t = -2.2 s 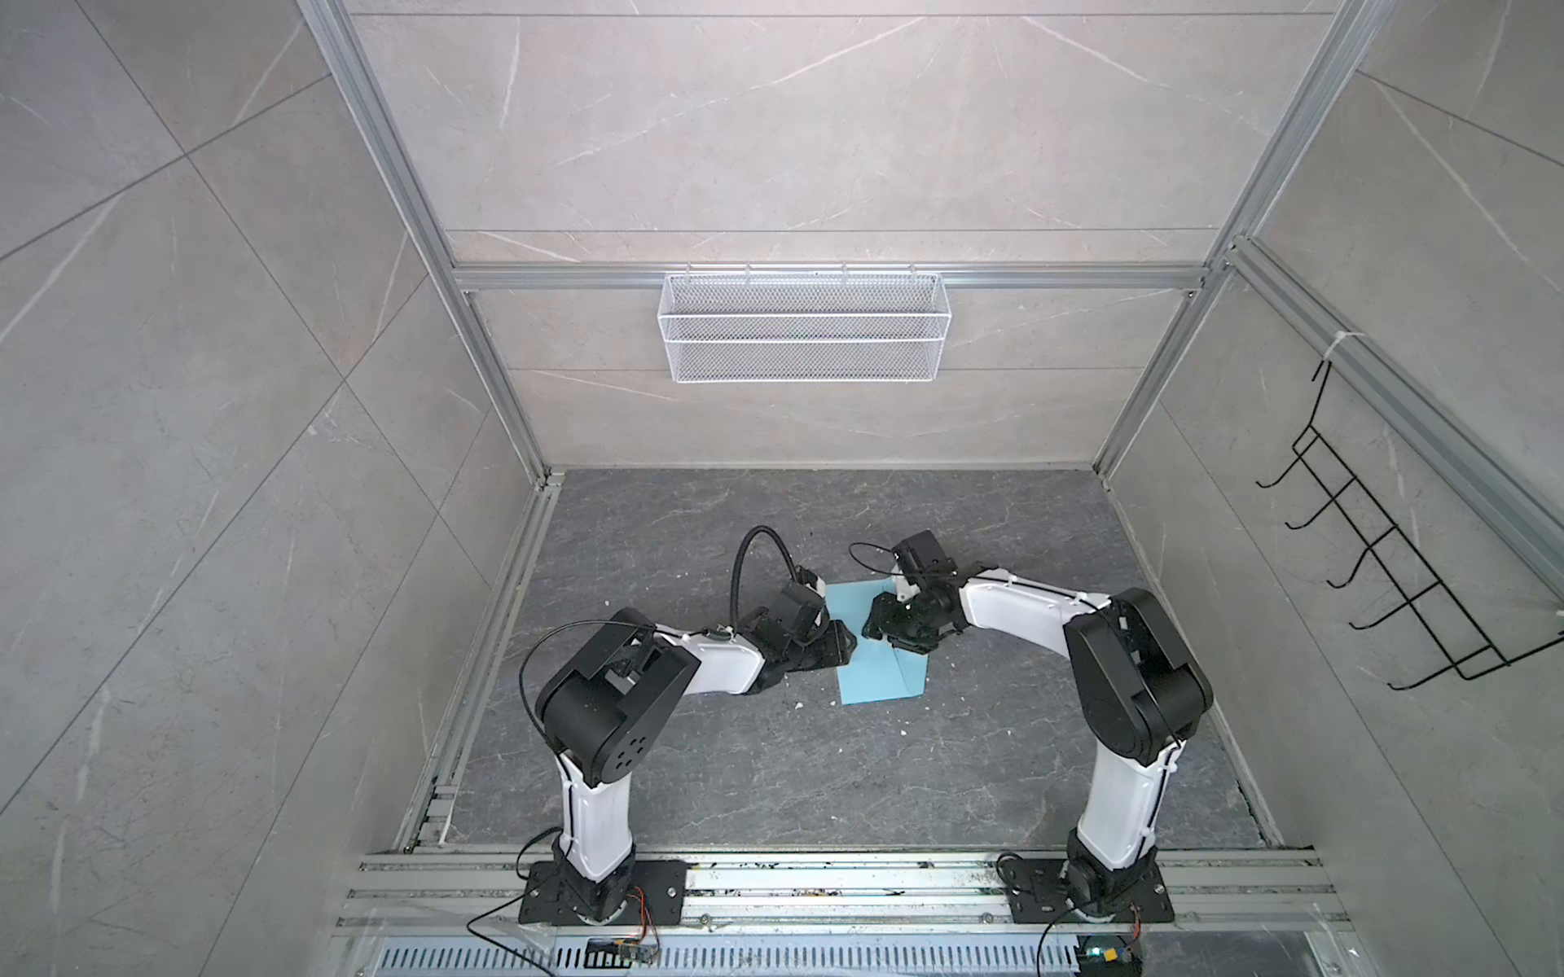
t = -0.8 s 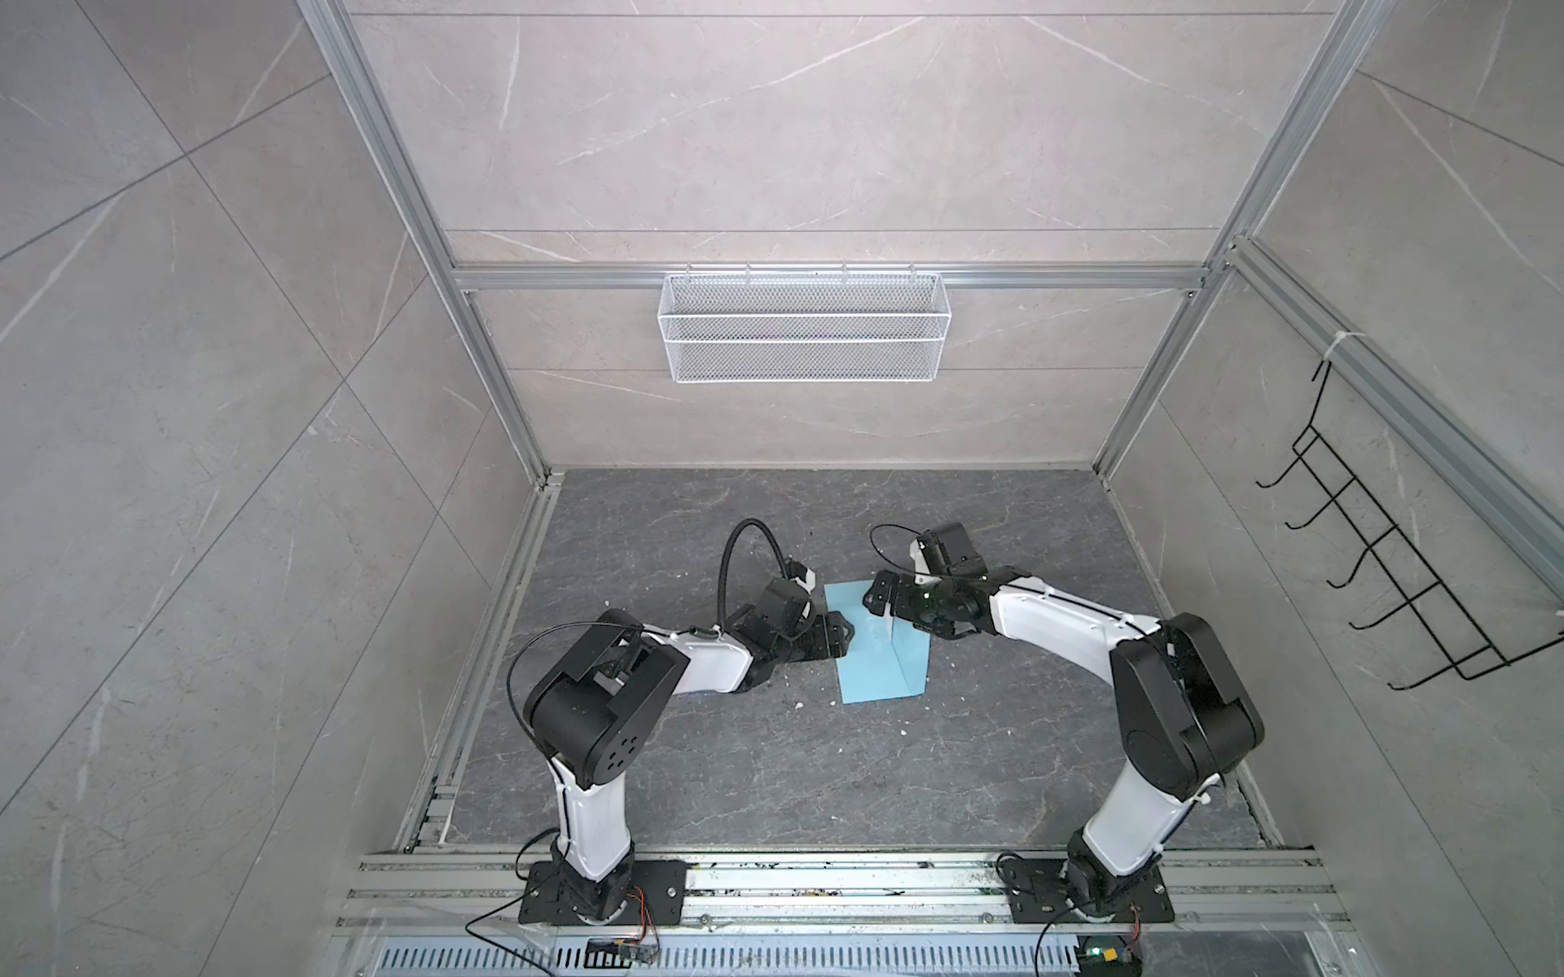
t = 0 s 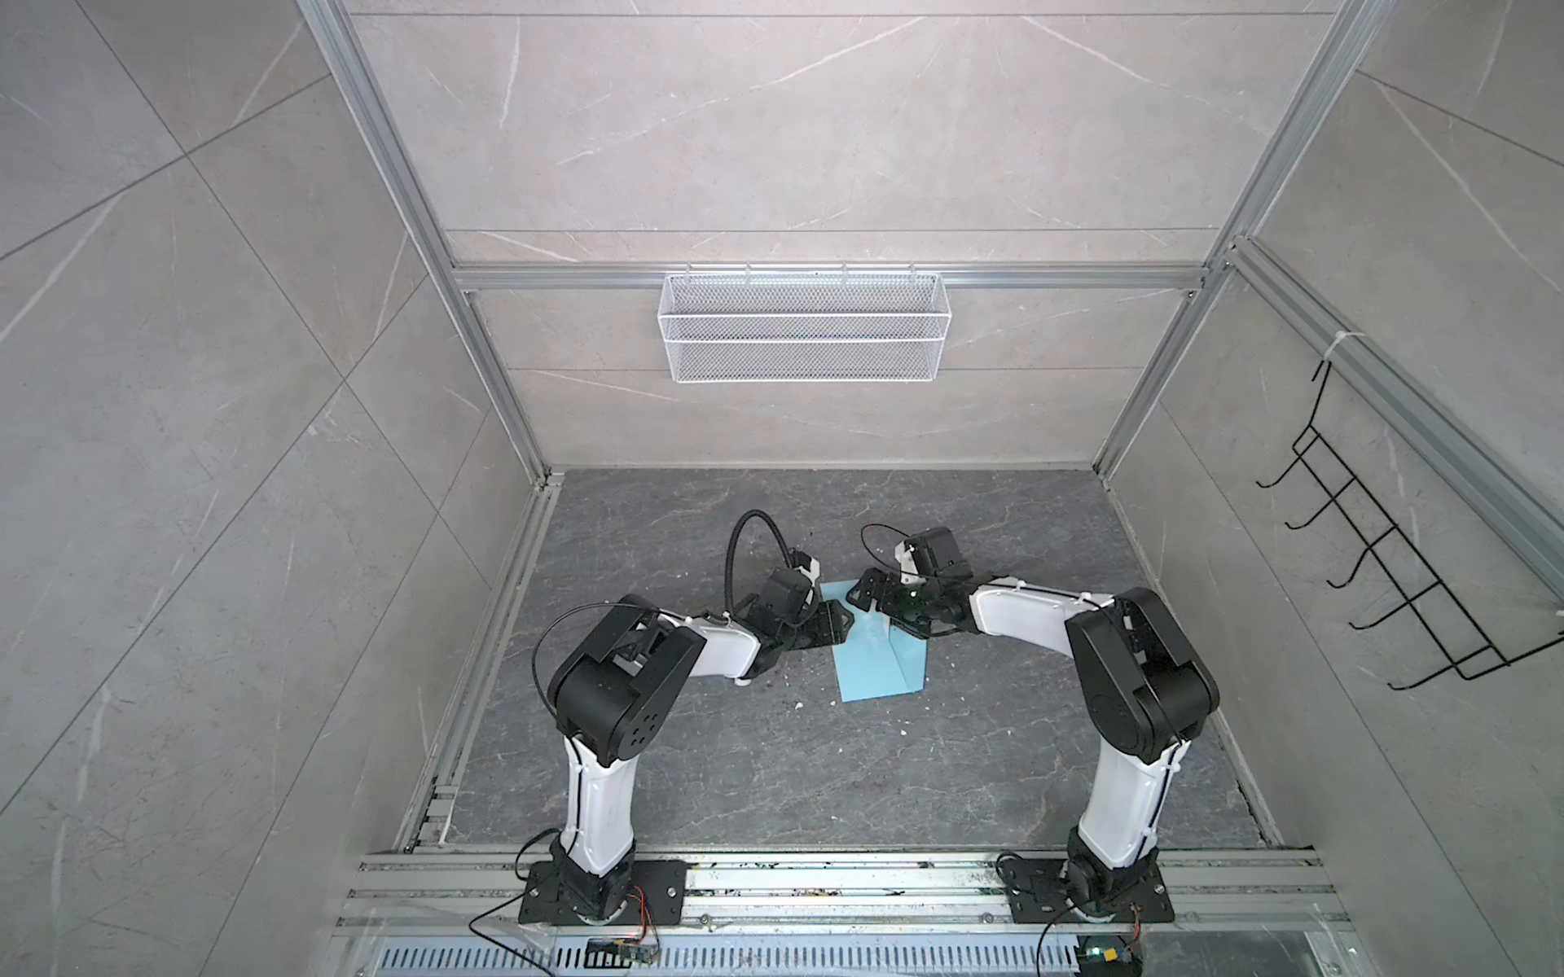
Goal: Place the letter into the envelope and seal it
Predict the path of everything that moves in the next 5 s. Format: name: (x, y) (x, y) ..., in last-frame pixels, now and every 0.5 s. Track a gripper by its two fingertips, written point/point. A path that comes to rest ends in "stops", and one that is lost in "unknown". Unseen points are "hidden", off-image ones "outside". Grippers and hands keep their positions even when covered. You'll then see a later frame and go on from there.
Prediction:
light blue envelope: (875, 640) (872, 635) (872, 635) (872, 635) (874, 632) (874, 631) (872, 633) (870, 633) (865, 635) (864, 604) (870, 595)
left gripper: (845, 635)/(848, 616) (845, 625)/(848, 606) (845, 625)/(848, 606) (845, 625)/(848, 606) (847, 621)/(849, 602) (838, 621)/(842, 596) (802, 639)/(806, 609) (764, 664)/(767, 637) (750, 677)/(753, 647) stops
right gripper: (850, 596)/(865, 608) (845, 589)/(860, 603) (850, 591)/(865, 606) (850, 591)/(865, 606) (848, 587)/(862, 600) (864, 567)/(878, 584) (894, 559)/(907, 578) (896, 587)/(911, 597) (894, 594)/(909, 601) (908, 578)/(917, 589) (906, 592)/(913, 602)

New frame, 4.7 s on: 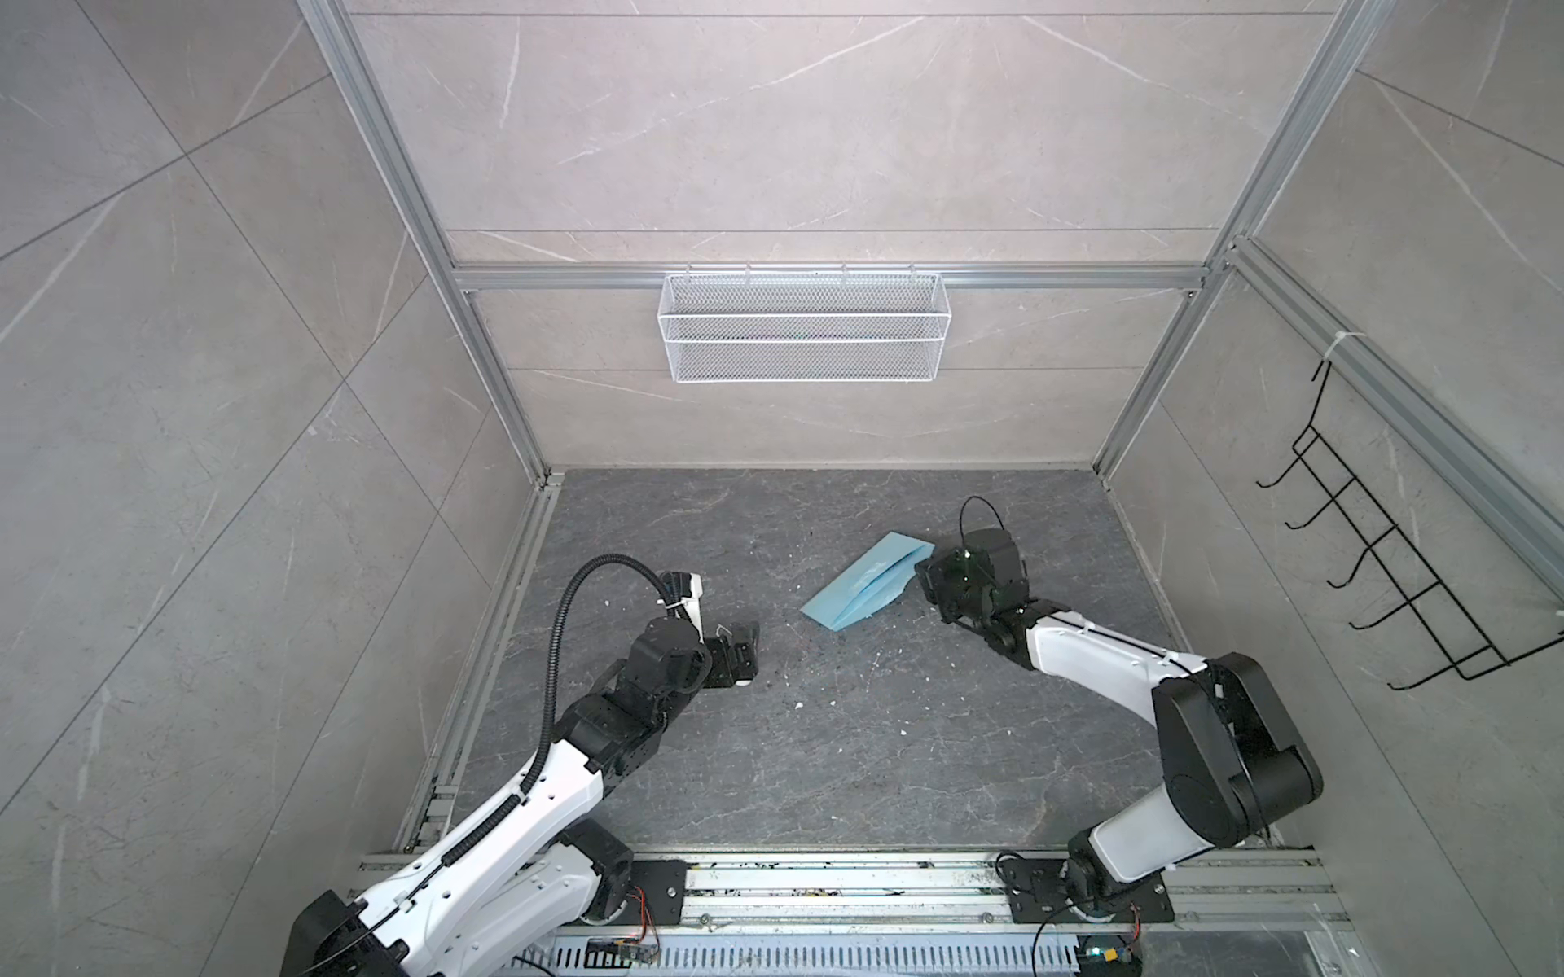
light blue envelope: (868, 581) (872, 603) (889, 630) stops
glue stick: (743, 659) (743, 659) (743, 659) (743, 659) (743, 659) (743, 659) (743, 659) (758, 635) (782, 634) (801, 652) (808, 660)
blue glue cap: (745, 635) (745, 635) (745, 635) (745, 635) hidden hidden hidden (772, 598) (793, 616) (817, 635) (827, 643)
left gripper: (753, 674)/(753, 647) (755, 674)/(755, 647) (758, 674)/(758, 647) (755, 681)/(755, 652) (756, 674)/(747, 656) (757, 667)/(739, 660) (759, 660)/(737, 659) (769, 639)/(750, 635) (786, 645)/(772, 634) (802, 664)/(789, 650) (808, 671)/(796, 656)
right gripper: (919, 567)/(926, 579) (897, 608)/(904, 618) (887, 650)/(897, 659) (916, 620)/(926, 640) (904, 629)/(913, 654) (892, 637)/(900, 668) (889, 646)/(896, 680) (878, 642)/(895, 681) (857, 640)/(891, 678) (836, 639)/(872, 674) (823, 640)/(846, 664)

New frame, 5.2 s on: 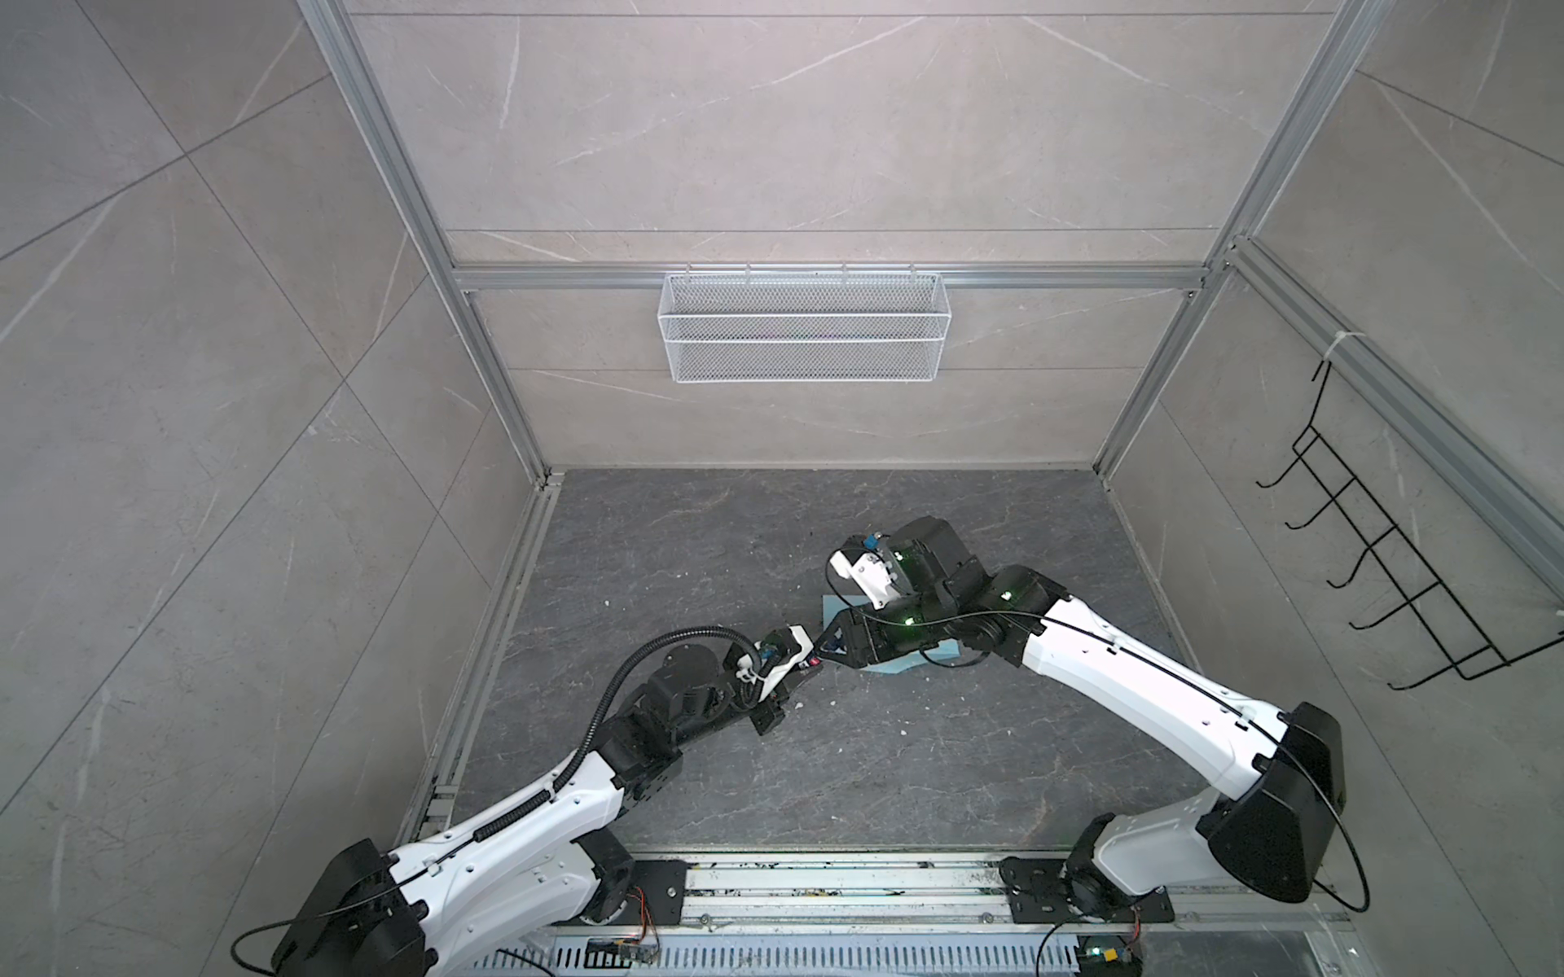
glue stick: (809, 662) (810, 665) (815, 667) (824, 666) (830, 663) (841, 659) (847, 655) (849, 647) (834, 658) stops
blue glue cap: (828, 645) (831, 648) (835, 650) (844, 652) (852, 649) (863, 645) (869, 642) (874, 632) (858, 641) stops
left gripper: (809, 672)/(797, 657) (810, 672)/(798, 657) (815, 674)/(803, 659) (822, 676)/(812, 659) (826, 674)/(817, 657) (830, 675)/(821, 656) (835, 680)/(827, 654) (844, 695)/(830, 649) (848, 686)/(829, 647) (846, 677)/(832, 655) (851, 677)/(838, 656)
right gripper: (819, 642)/(836, 659) (822, 643)/(831, 657) (825, 645)/(835, 659) (837, 644)/(846, 659) (844, 642)/(854, 657) (852, 640)/(862, 655) (858, 637)/(867, 651) (867, 625)/(874, 640) (850, 636)/(860, 651) stops

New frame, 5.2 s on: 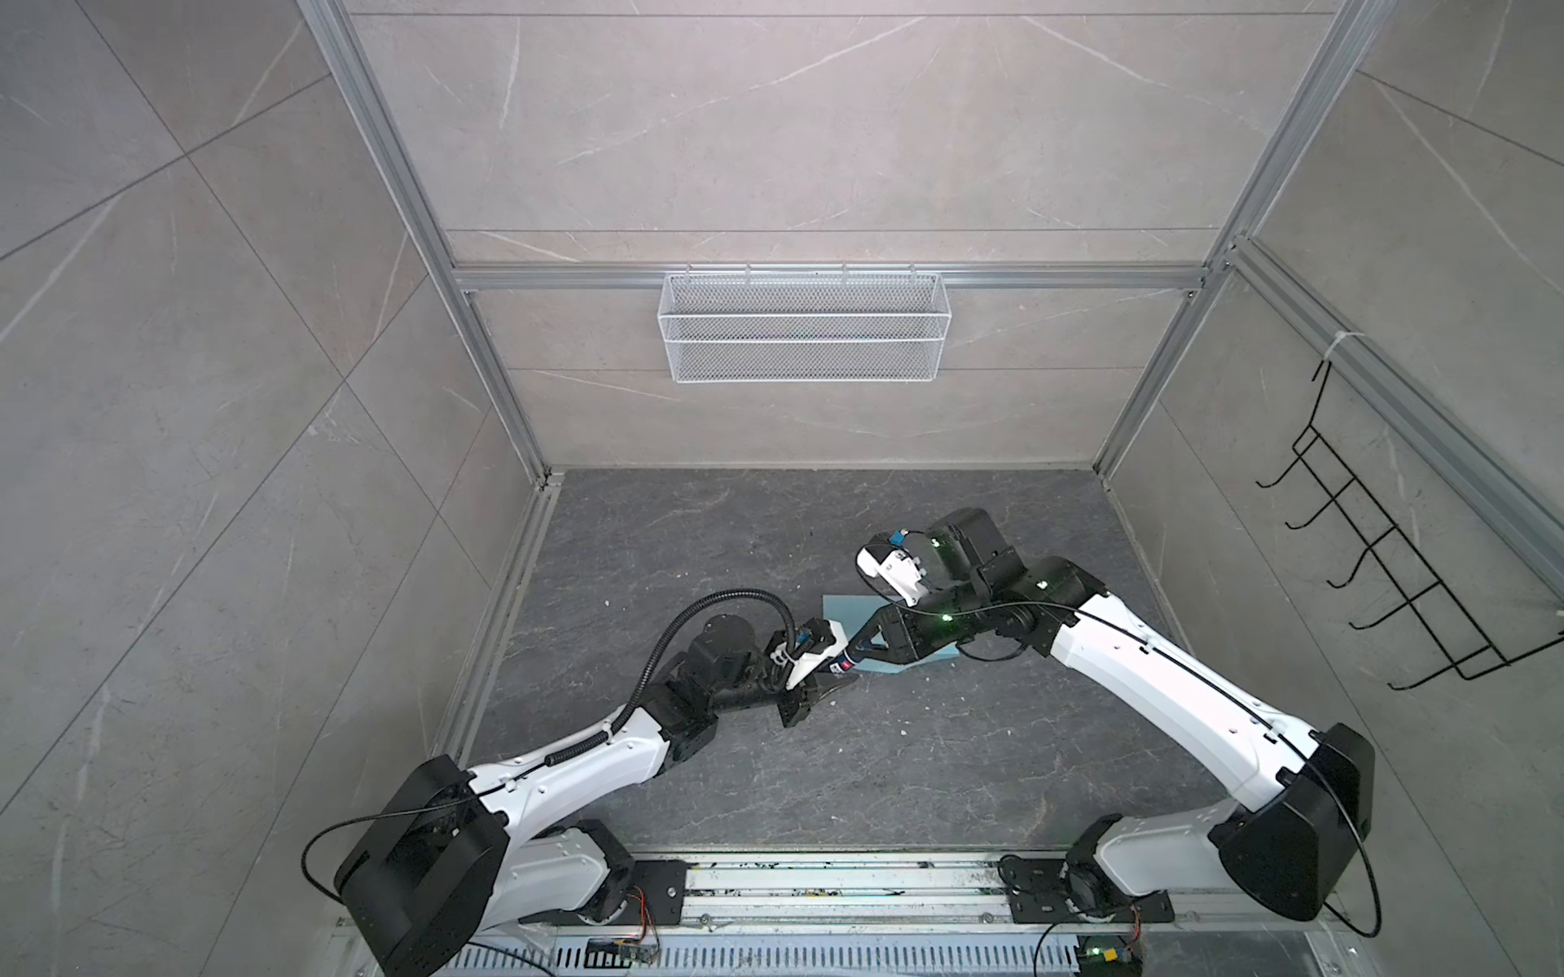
glue stick: (838, 667) (850, 659) (858, 653) (865, 647) (858, 648) (843, 655) (843, 655) (851, 655) stops
blue glue cap: (858, 650) (872, 645) (881, 639) (889, 633) (882, 635) (865, 642) (865, 642) (875, 640) stops
right gripper: (848, 642)/(858, 657) (863, 640)/(872, 655) (871, 633)/(881, 647) (879, 626)/(889, 640) (871, 628)/(881, 643) (853, 637)/(863, 652) (853, 637)/(863, 652) (865, 635)/(875, 650) stops

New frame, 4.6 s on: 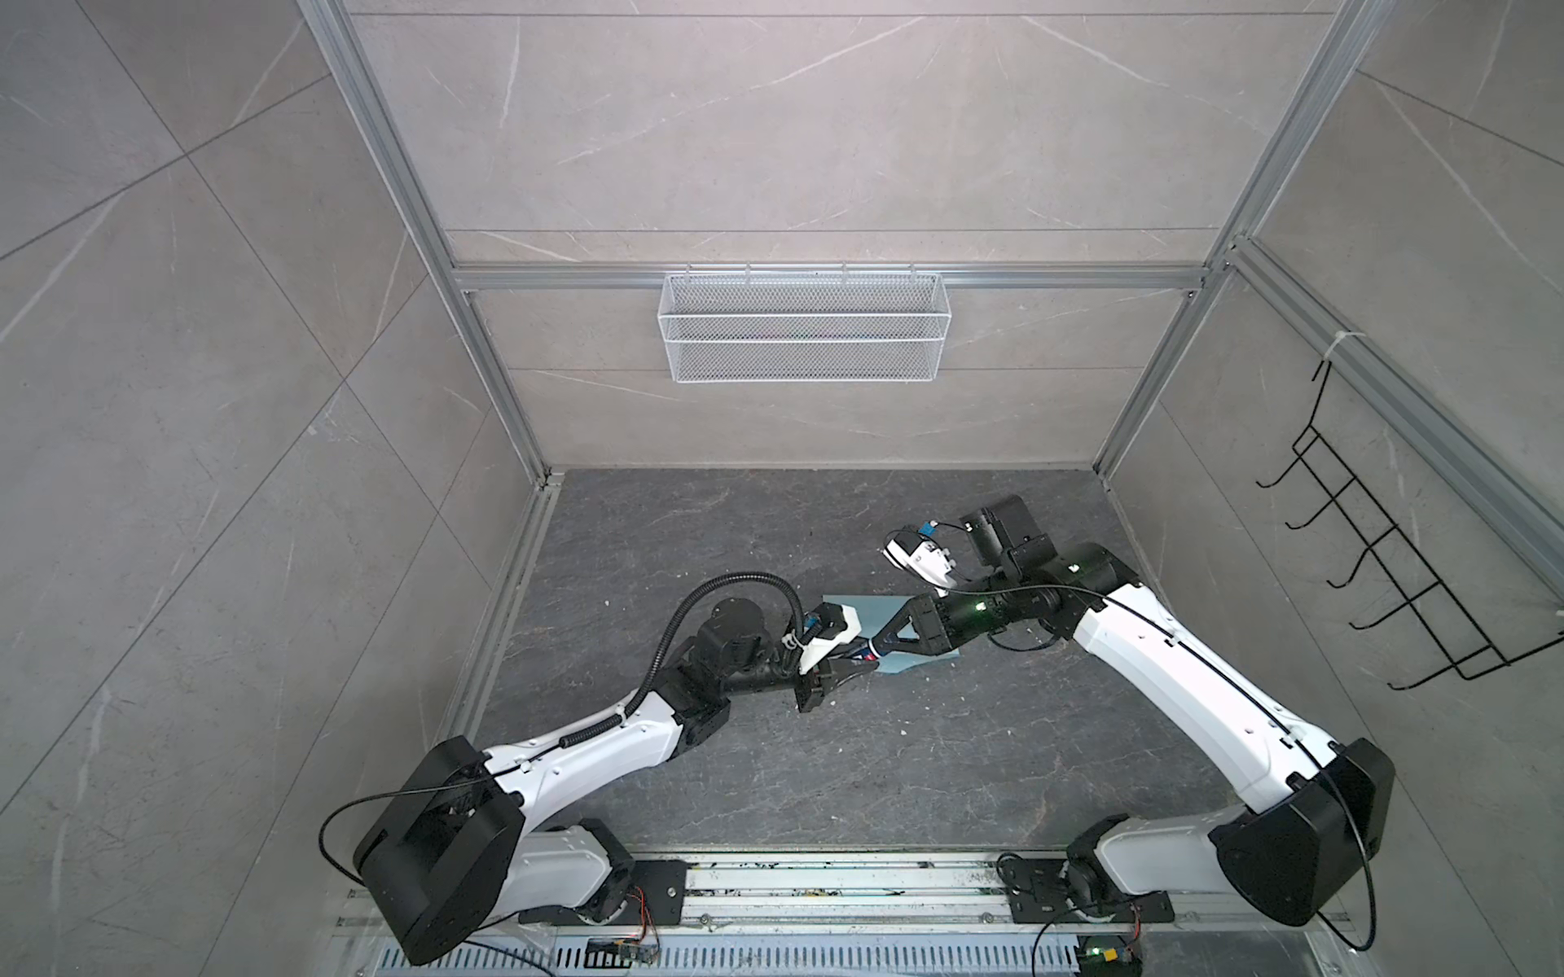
glue stick: (860, 655) (860, 655) (860, 655) (843, 690) (831, 712) (831, 705) (827, 705) (826, 704) (826, 673) (827, 642) (831, 640)
blue glue cap: (887, 640) (887, 640) (889, 640) hidden hidden hidden hidden (990, 611) (990, 611) (990, 611) hidden
left gripper: (872, 662)/(863, 645) (872, 662)/(863, 645) (872, 662)/(863, 645) (855, 699)/(845, 680) (843, 722)/(833, 702) (843, 713)/(833, 696) (839, 713)/(829, 696) (838, 711)/(828, 694) (838, 679)/(826, 664) (839, 646)/(825, 634) (843, 642)/(828, 630)
right gripper: (877, 633)/(885, 650) (877, 633)/(885, 650) (879, 633)/(886, 648) (902, 611)/(909, 625) (934, 592)/(943, 606) (955, 590)/(968, 601) (974, 597)/(990, 605) (980, 608)/(999, 610) (957, 585)/(982, 600) (915, 570)/(948, 599) (835, 617)/(870, 645)

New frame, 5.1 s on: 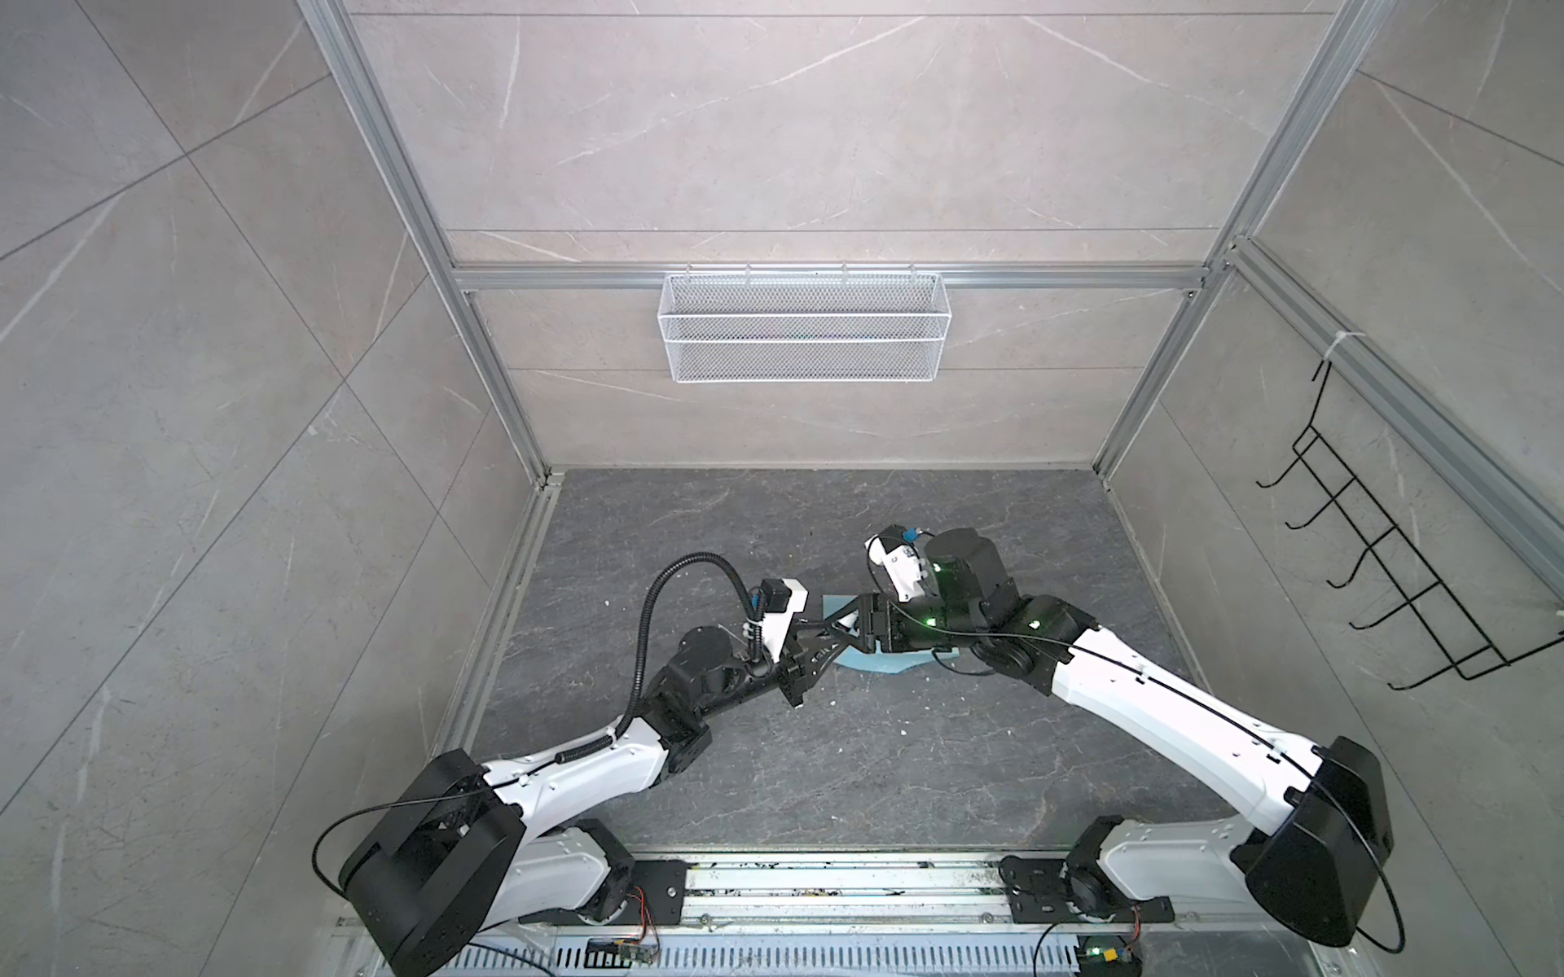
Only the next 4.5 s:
glue stick: (831, 640) (834, 641) (849, 645) (848, 656) (839, 663) (833, 669) (829, 665) (824, 642) (787, 609) (769, 597)
left gripper: (843, 642)/(828, 630) (842, 648)/(827, 631) (836, 674)/(819, 637) (838, 693)/(825, 649) (841, 696)/(831, 656) (837, 690)/(830, 658) (833, 677)/(826, 652) (831, 655)/(821, 635) (794, 621)/(779, 605) (777, 608)/(760, 594)
right gripper: (826, 620)/(860, 647) (826, 624)/(848, 643) (838, 630)/(858, 648) (837, 643)/(857, 658) (829, 651)/(848, 667) (824, 653)/(844, 670) (824, 648)/(845, 665) (831, 633)/(848, 650) (817, 640)/(846, 678) (788, 647)/(816, 693)

